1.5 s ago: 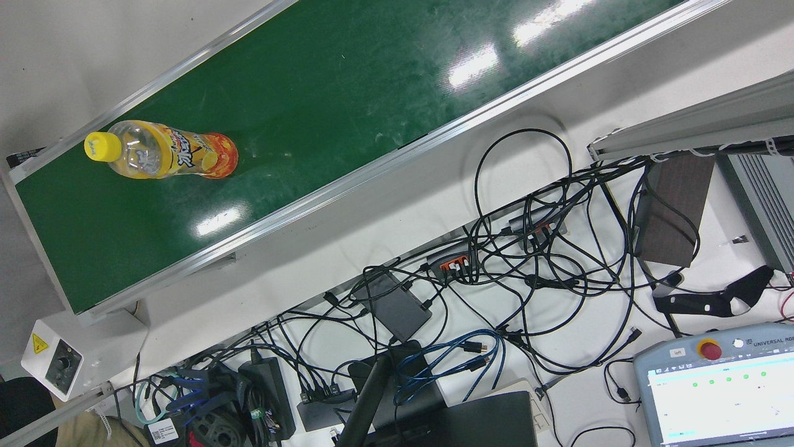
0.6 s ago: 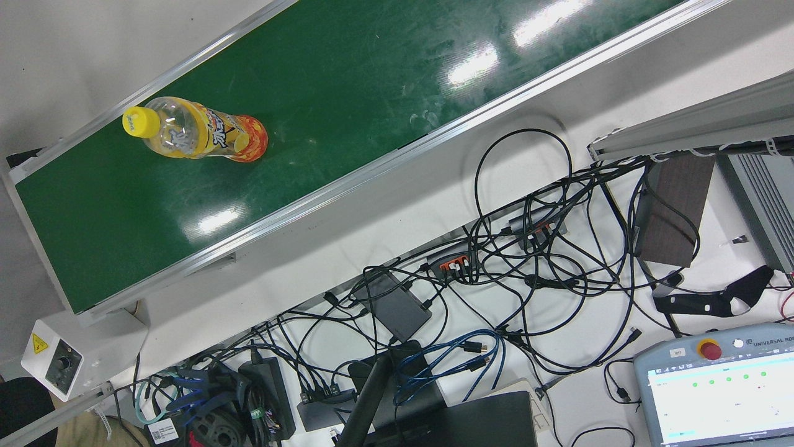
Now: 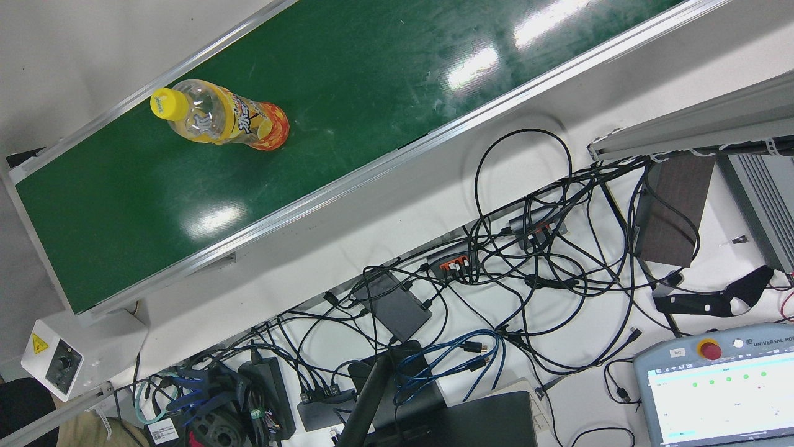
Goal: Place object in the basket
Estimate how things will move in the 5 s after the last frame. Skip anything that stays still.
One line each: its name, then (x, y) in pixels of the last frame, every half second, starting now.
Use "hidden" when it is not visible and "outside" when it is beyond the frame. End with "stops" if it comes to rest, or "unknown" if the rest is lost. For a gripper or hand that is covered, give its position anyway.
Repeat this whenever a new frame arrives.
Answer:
iced tea bottle with yellow cap: (222, 117) (243, 104) (264, 91) (286, 78) (309, 64) (332, 50) (357, 37) (384, 24) (410, 11) (436, 5) (464, 3)

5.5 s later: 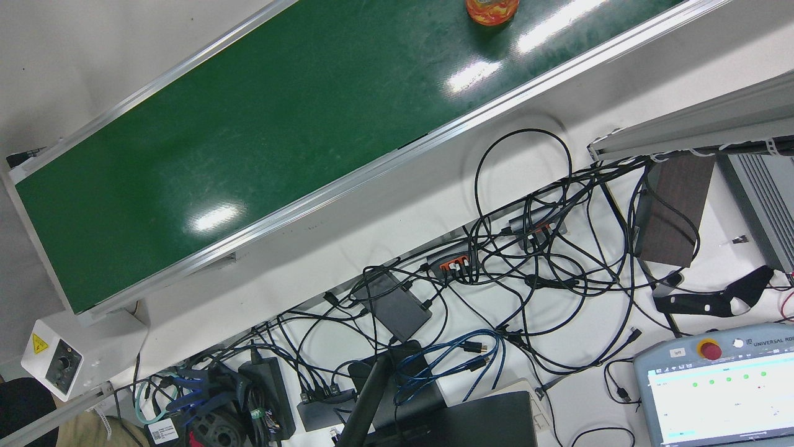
iced tea bottle with yellow cap: (491, 1) (515, 0) hidden hidden hidden hidden hidden hidden hidden hidden hidden

